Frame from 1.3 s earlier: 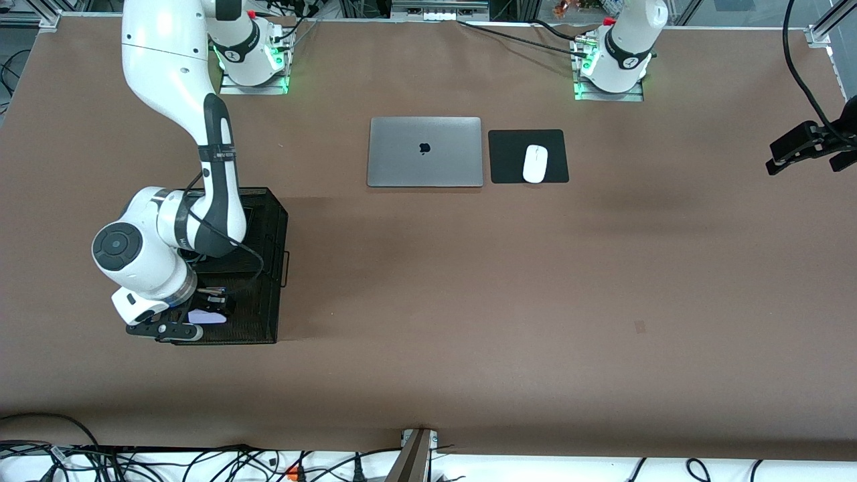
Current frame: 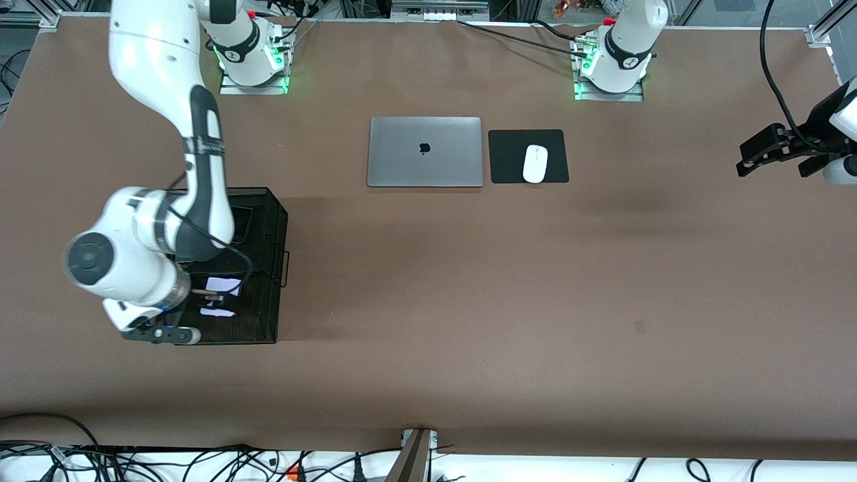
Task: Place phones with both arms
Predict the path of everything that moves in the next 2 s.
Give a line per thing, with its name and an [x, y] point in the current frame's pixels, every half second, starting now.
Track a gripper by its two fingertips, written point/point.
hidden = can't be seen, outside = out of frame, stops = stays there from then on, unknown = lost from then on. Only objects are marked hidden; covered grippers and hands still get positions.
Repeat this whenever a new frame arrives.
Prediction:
robot's right gripper: [194, 303]/[233, 307] [154, 255]/[196, 258] [114, 214]/[160, 217] [126, 214]/[172, 221] [109, 218]/[156, 223]

